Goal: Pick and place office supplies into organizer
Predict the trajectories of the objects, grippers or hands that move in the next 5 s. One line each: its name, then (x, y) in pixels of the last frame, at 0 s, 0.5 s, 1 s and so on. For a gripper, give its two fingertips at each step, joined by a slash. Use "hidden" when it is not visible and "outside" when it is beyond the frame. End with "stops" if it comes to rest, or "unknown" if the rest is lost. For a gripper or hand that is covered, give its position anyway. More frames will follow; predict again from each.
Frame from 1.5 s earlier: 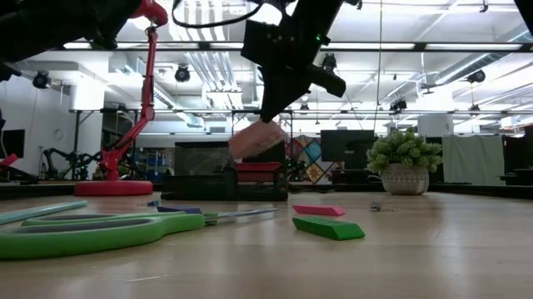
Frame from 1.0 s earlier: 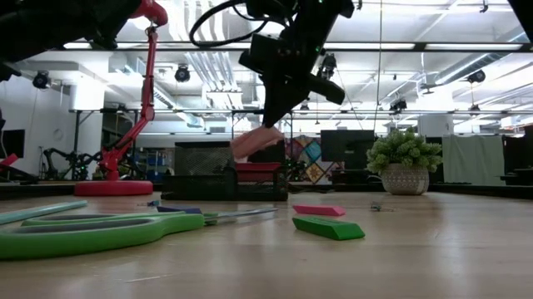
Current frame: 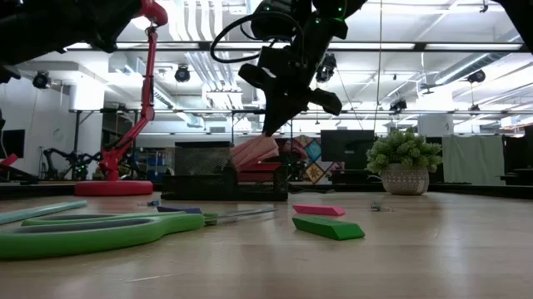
pink sticky note pad: (253, 154) (254, 159) (254, 165) (255, 173) (257, 177) stops
right gripper: (265, 135)/(269, 136) (265, 141)/(269, 142) (264, 147)/(268, 148) (262, 149)/(271, 149) (255, 142)/(266, 145) (247, 99)/(253, 102) (303, 89)/(306, 90) (402, 117)/(406, 116) (490, 142)/(496, 140) (496, 161)/(531, 159) (521, 184)/(531, 182)

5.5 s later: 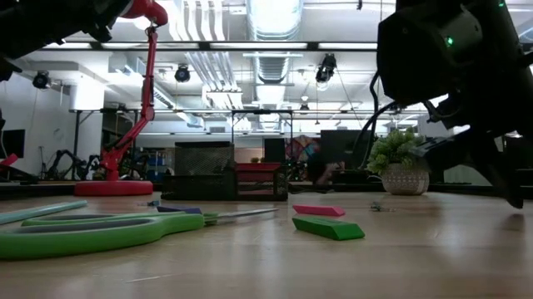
pink eraser: (318, 210) (318, 210) (318, 210) (318, 210) (318, 210) (318, 210) (318, 210) (318, 210) (318, 210) (315, 199) (287, 170)
right gripper: (518, 207)/(531, 205) (480, 199)/(514, 200) (418, 187)/(444, 187) (350, 173)/(362, 172) (311, 171)/(315, 169) (315, 187)/(319, 184) (320, 204)/(323, 199) (322, 213)/(326, 208) (322, 213)/(325, 209) (320, 199)/(323, 196) (291, 169)/(294, 167)

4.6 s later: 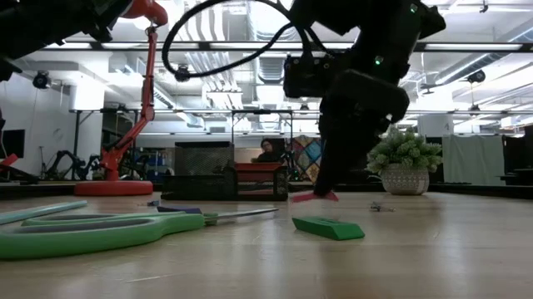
pink eraser: (314, 197) (280, 163) (246, 130) (223, 107) (206, 117) (196, 154) hidden hidden hidden hidden hidden
right gripper: (319, 196)/(322, 194) (284, 162)/(287, 161) (249, 129)/(252, 128) (226, 106)/(229, 106) (209, 118)/(213, 118) (200, 155)/(205, 154) (195, 161)/(200, 160) (189, 142)/(195, 142) (183, 124)/(190, 124) (177, 118)/(190, 121) (172, 120)/(194, 128)

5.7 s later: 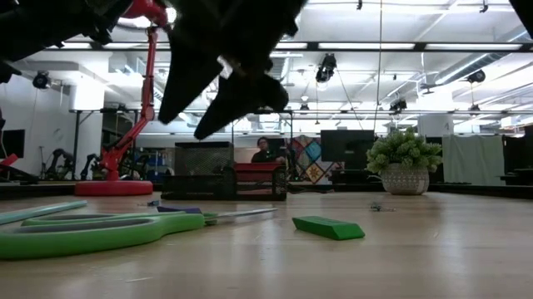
right gripper: (164, 123)/(199, 138) (164, 156)/(199, 164) (163, 189)/(199, 190) (167, 209)/(198, 206) (177, 212)/(197, 208) (187, 214)/(195, 209) (186, 213)/(193, 209) (186, 213)/(192, 209) (182, 211)/(189, 207) (174, 205)/(181, 202) (165, 199)/(174, 197)

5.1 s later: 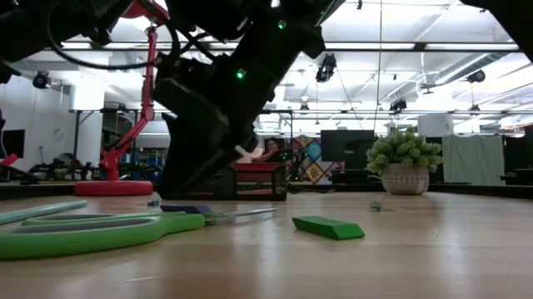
purple eraser: (187, 210) (187, 210) (187, 210) (188, 210) (192, 209) (188, 195) (188, 183) (191, 151) (202, 150) (202, 159) (202, 168)
right gripper: (163, 198)/(172, 196) (168, 209)/(182, 205) (176, 213)/(187, 208) (183, 213)/(189, 208) (189, 212)/(195, 208) (185, 194)/(192, 191) (186, 180)/(192, 179) (189, 149)/(195, 147) (200, 149)/(205, 148) (200, 157)/(205, 157) (201, 166)/(206, 165)

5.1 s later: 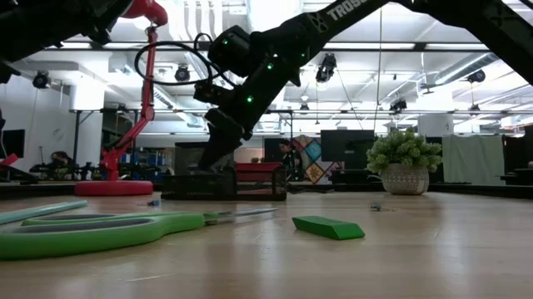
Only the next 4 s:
right gripper: (201, 168)/(206, 167) (194, 141)/(201, 144) (187, 115)/(196, 120) (180, 89)/(192, 97) (235, 117)/(257, 125) (290, 145)/(323, 152) (276, 208)/(327, 214) (291, 223)/(338, 223) (311, 225)/(341, 223)

